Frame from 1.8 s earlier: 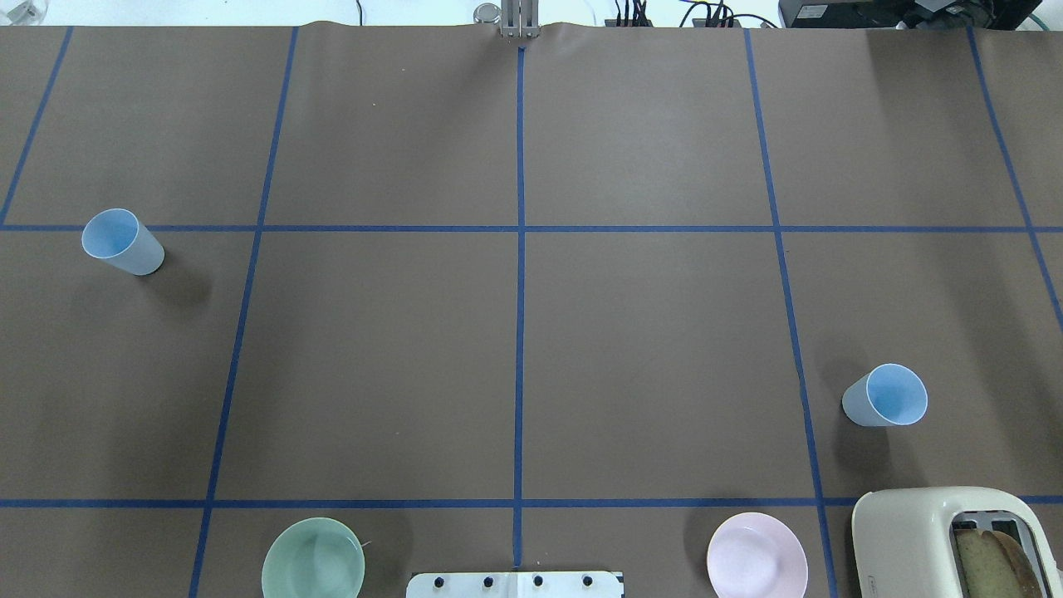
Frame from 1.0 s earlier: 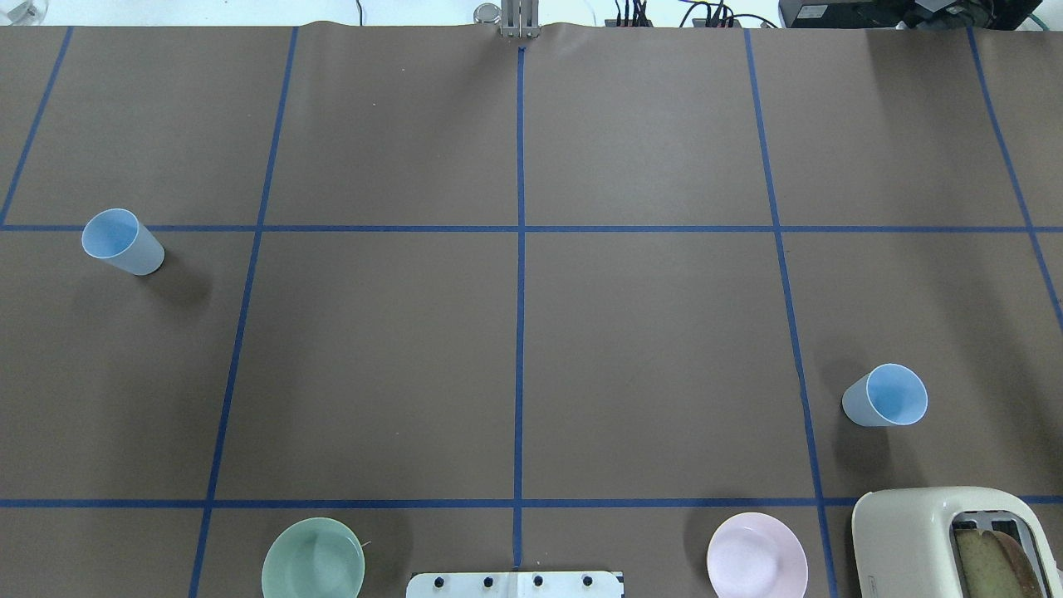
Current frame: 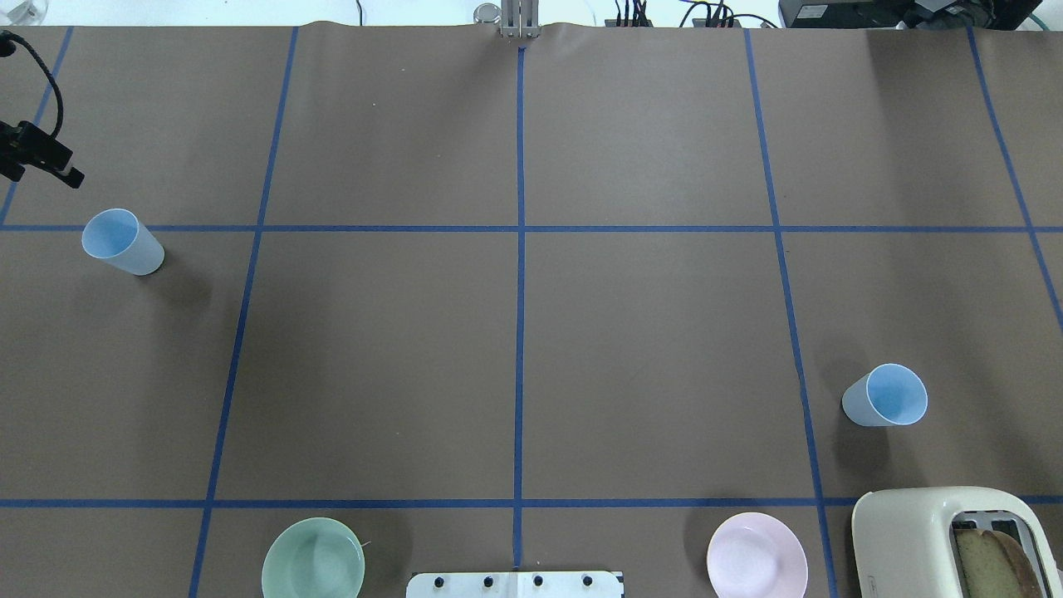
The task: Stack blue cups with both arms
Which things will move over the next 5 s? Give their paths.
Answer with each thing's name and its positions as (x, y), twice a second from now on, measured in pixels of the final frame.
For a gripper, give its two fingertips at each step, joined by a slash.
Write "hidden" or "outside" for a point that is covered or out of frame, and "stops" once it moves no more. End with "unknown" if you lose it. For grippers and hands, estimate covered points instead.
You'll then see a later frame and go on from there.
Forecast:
light blue cup: (123, 243) (123, 243) (123, 243) (123, 243) (123, 243) (136, 239) (193, 215) (317, 218) (409, 229) (457, 252) (496, 277)
robot's left gripper: (19, 176)/(74, 182) (62, 190)/(113, 196) (58, 207)/(104, 213) (64, 222)/(102, 227) (77, 235)/(103, 239) (97, 236)/(99, 236) (154, 212)/(155, 212) (285, 221)/(286, 221) (398, 239)/(399, 239) (455, 256)/(456, 255) (473, 282)/(475, 281)
robot's right gripper: outside outside (1060, 332)/outside (1044, 341)/outside (1038, 341)/outside (1034, 342)/outside (1006, 349)/(1061, 333) (979, 359)/(1035, 343) (949, 368)/(1005, 353) (930, 380)/(986, 365) (900, 381)/(952, 366)

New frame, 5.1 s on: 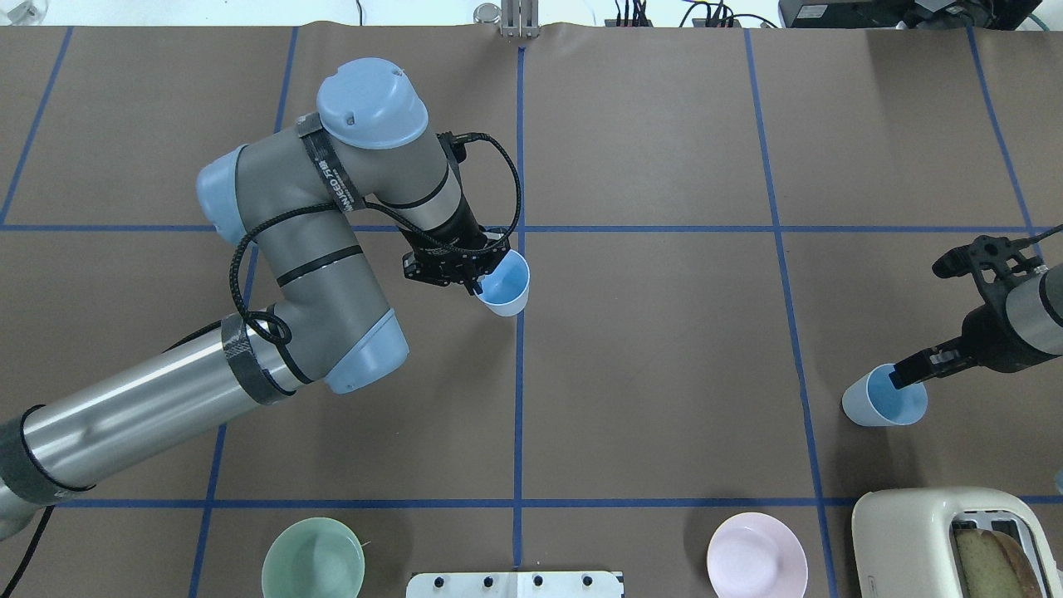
light blue cup: (503, 282) (506, 291) (510, 301) stops
light blue cup: (884, 395) (884, 395) (884, 395) (880, 391) (877, 385) (849, 335) (806, 279) (697, 251) (602, 237) (544, 250) (521, 261)
robot's left gripper: (475, 285)/(476, 285) (479, 295)/(481, 294) (483, 303)/(485, 303) (489, 305)/(491, 305) (475, 305)/(511, 298) (460, 285)/(502, 277) (378, 250)/(420, 244) (283, 213)/(324, 212) (193, 198)/(232, 203) (142, 198)/(180, 205) (116, 202)/(154, 210)
robot's right gripper: (896, 380)/(946, 366) (890, 384)/(932, 371) (887, 384)/(921, 373) (900, 380)/(902, 380) (899, 380)/(901, 379) (883, 336)/(884, 336) (805, 248)/(807, 248) (725, 229)/(727, 228) (628, 233)/(630, 233) (568, 246)/(570, 246) (544, 261)/(546, 261)

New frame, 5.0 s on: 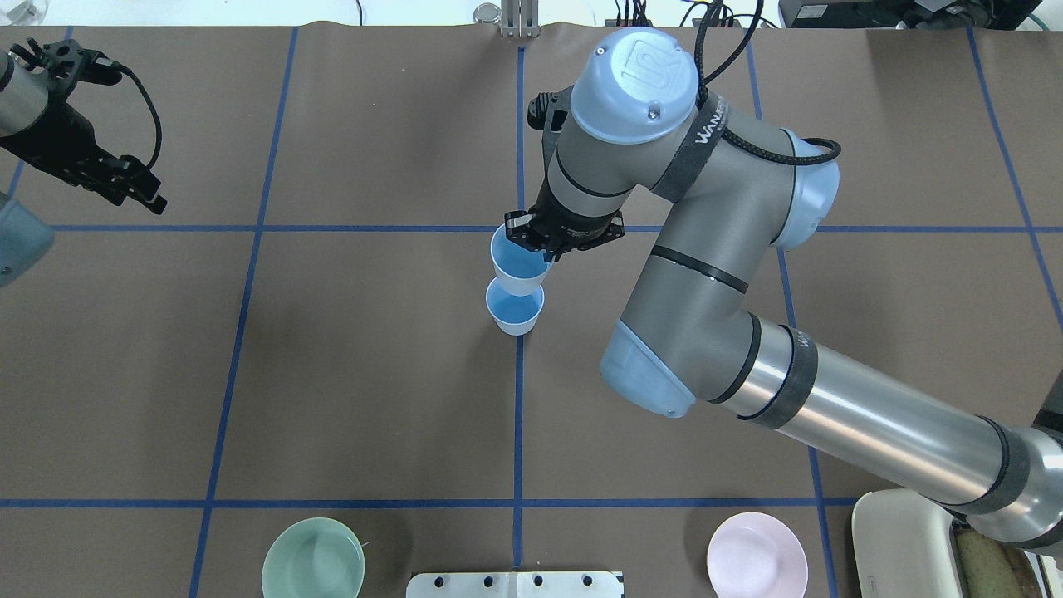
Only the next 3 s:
light blue cup: (522, 259) (514, 280) (512, 284) (515, 296) stops
robot's left gripper: (117, 201)/(155, 209) (113, 204)/(151, 212) (113, 205)/(151, 213) (111, 204)/(149, 212) (77, 181)/(117, 190) outside/(29, 183) outside
robot's right gripper: (545, 259)/(547, 259) (541, 275)/(543, 275) (541, 278)/(543, 278) (527, 267)/(565, 265) (614, 170)/(683, 174) (783, 100)/(853, 107) (961, 123)/(1035, 127)

